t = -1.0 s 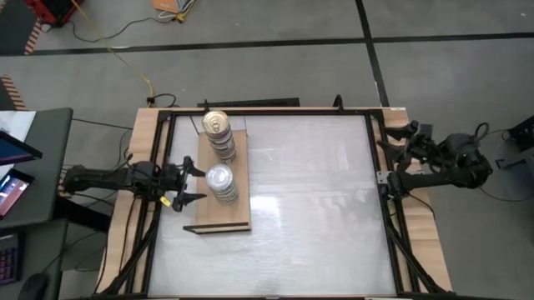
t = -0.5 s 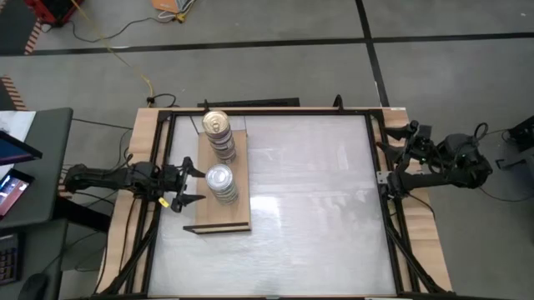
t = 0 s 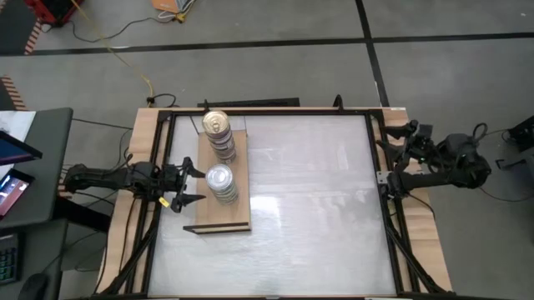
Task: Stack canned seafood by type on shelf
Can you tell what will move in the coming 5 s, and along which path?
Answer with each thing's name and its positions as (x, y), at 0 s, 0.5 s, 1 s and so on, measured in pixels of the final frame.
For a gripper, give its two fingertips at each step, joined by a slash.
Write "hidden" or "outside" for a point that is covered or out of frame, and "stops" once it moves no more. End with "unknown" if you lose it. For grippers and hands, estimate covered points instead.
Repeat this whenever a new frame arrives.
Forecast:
robot's right gripper: (375, 141)/(380, 127) (348, 152)/(352, 140) (337, 161)/(342, 150) (336, 165)/(341, 154) stops

